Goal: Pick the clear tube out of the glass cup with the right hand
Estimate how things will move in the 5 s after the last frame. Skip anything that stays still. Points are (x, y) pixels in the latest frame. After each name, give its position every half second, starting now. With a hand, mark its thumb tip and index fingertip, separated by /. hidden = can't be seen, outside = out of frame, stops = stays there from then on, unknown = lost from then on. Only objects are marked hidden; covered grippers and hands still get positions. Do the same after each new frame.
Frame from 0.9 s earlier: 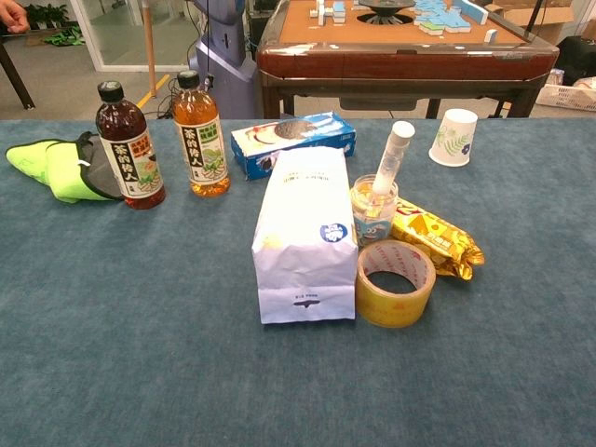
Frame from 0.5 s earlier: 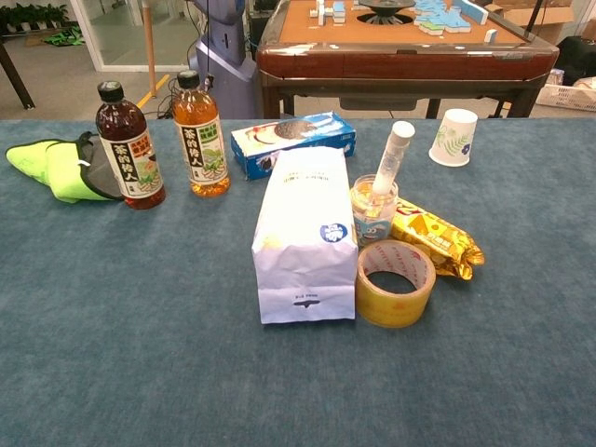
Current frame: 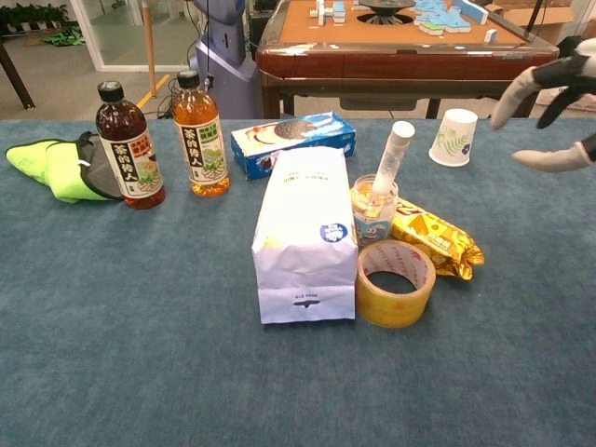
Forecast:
clear tube with white cap: (386, 180) (386, 180) (386, 180) (386, 180) (386, 180) (392, 163) (387, 107) (413, 56) (455, 57) (462, 73) (465, 79)
right robot hand: (514, 156)/(495, 126) (406, 180)/(396, 133) (375, 188)/(375, 170) (375, 189)/(372, 176) (375, 189)/(372, 179) (381, 178)/(379, 170) (382, 110)/(377, 102) (421, 28)/(413, 26) (453, 39)/(448, 36) (457, 65)/(452, 58) (460, 72)/(455, 65)

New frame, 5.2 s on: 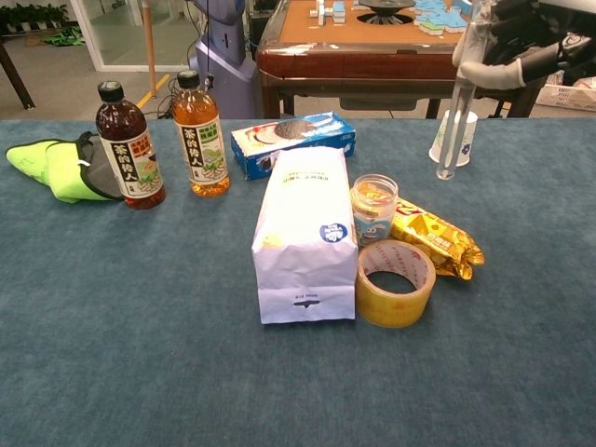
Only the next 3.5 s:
clear tube with white cap: (466, 79) (451, 96) (462, 83) (421, 87) (396, 97) (391, 128) (391, 163) (399, 172)
right robot hand: (461, 70)/(456, 63) (447, 83)/(441, 77) (456, 76)/(450, 68) (420, 69)/(413, 65) (391, 84)/(386, 79) (384, 126)/(379, 117) (389, 154)/(383, 139) (413, 127)/(407, 102)

